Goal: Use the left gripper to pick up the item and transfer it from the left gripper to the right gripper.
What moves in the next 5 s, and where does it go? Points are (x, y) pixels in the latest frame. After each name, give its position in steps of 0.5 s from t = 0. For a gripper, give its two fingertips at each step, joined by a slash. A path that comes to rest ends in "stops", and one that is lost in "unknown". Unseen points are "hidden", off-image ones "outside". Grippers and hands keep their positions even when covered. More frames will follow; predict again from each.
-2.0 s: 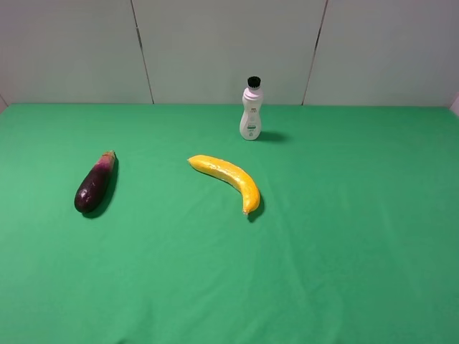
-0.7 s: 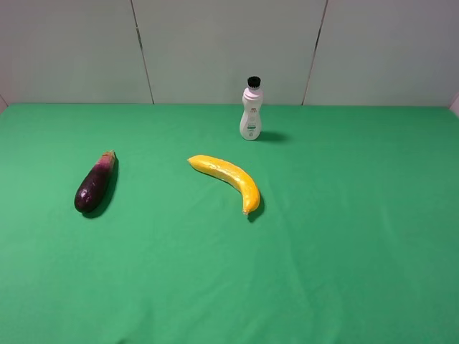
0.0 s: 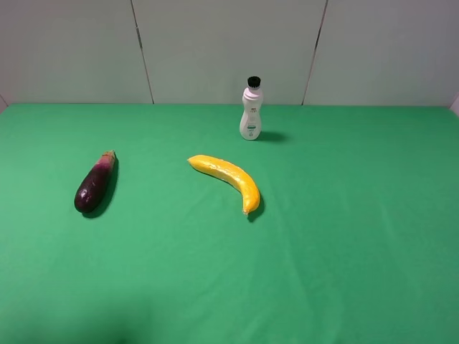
purple eggplant: (94, 184) (94, 184) (94, 184) (94, 184) (94, 184) (94, 184) (94, 184) (94, 184) (93, 183) (81, 168) (66, 150)
left gripper: outside outside (17, 200)/(86, 198) (32, 205)/(96, 203) (52, 211)/(110, 210) (63, 211)/(108, 211) (71, 210)/(101, 210) (72, 209)/(99, 209) (71, 208)/(98, 209) (58, 194)/(87, 195) (37, 179)/(70, 182)

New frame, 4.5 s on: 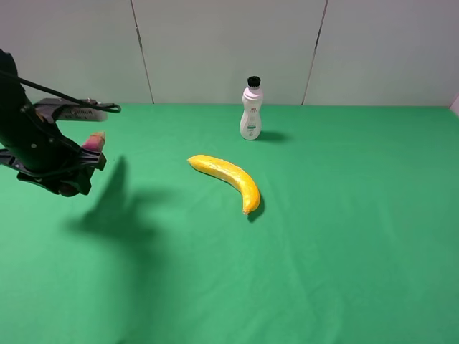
purple eggplant: (80, 167) (67, 149) (102, 122) (134, 106) (173, 120) (224, 133) (256, 138) (275, 138) (285, 134) stops
left gripper: (57, 193)/(87, 194) (39, 178)/(71, 181) (68, 151)/(96, 158) (96, 135)/(121, 145) (135, 146)/(155, 158) (183, 155)/(200, 167) (210, 157)/(222, 171) (223, 153)/(229, 168) (232, 149)/(238, 164) stops

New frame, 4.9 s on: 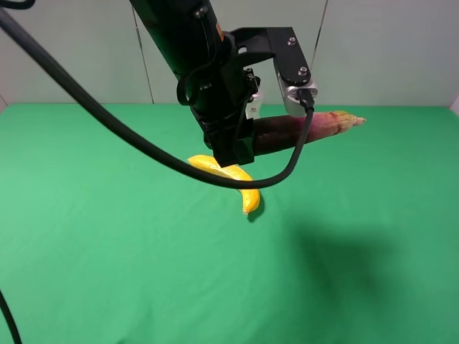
left gripper: (232, 150)/(239, 165) (232, 150)/(238, 166) (232, 150)/(238, 166) (232, 150)/(238, 166) (232, 150)/(238, 166) (232, 150)/(238, 166) (232, 150)/(238, 166) (232, 150)/(238, 166) (232, 150)/(238, 166) (231, 149)/(243, 171) (230, 147)/(248, 177)
right gripper: outside outside outside (365, 106)/(413, 136) (334, 99)/(372, 132) (319, 100)/(352, 133) (305, 100)/(334, 135) (308, 103)/(328, 129) (311, 105)/(323, 123) stops

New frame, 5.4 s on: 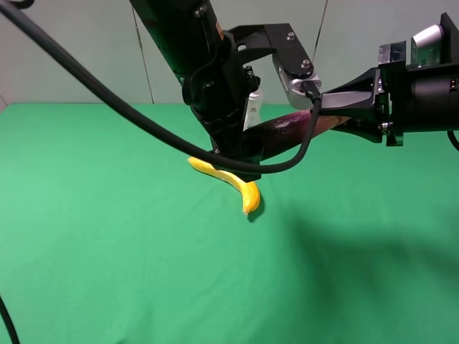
purple eggplant: (286, 133) (286, 134) (287, 140) (289, 146) (289, 150) (290, 153) (290, 153) (290, 154) (291, 156) (295, 161) (299, 165)
left gripper: (229, 145)/(251, 181) (192, 128)/(225, 150) (88, 103)/(142, 120) (7, 85)/(77, 102) outside outside outside outside outside outside outside
right gripper: (311, 107)/(323, 125) (311, 107)/(323, 125) (311, 112)/(324, 129) (311, 118)/(325, 135) (311, 122)/(326, 138) (312, 125)/(326, 140) (312, 125)/(326, 140) (312, 125)/(326, 141) (313, 127)/(327, 142) (316, 131)/(330, 146) (318, 135)/(333, 150)

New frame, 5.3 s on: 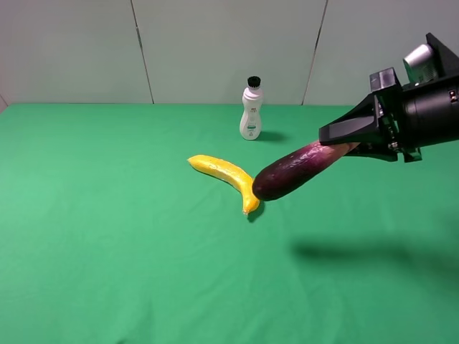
purple eggplant: (301, 168) (355, 177) (383, 189) (378, 200) (369, 205) (368, 208) (367, 206) (367, 204) stops
right gripper: (320, 138)/(334, 152) (365, 147)/(384, 154) (386, 160)/(407, 163) (378, 172)/(398, 174) (363, 177)/(383, 179) (354, 178)/(373, 180) (348, 178)/(369, 180) (342, 177)/(365, 180) (332, 176)/(369, 181) (330, 172)/(374, 180) (346, 152)/(393, 160)

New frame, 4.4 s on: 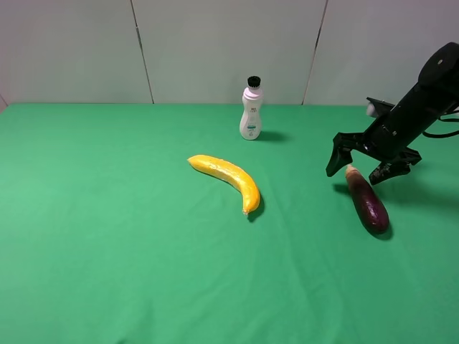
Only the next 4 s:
right gripper: (328, 175)/(372, 182) (342, 153)/(388, 161) (383, 145)/(441, 149) (433, 139)/(458, 144) outside outside outside outside outside

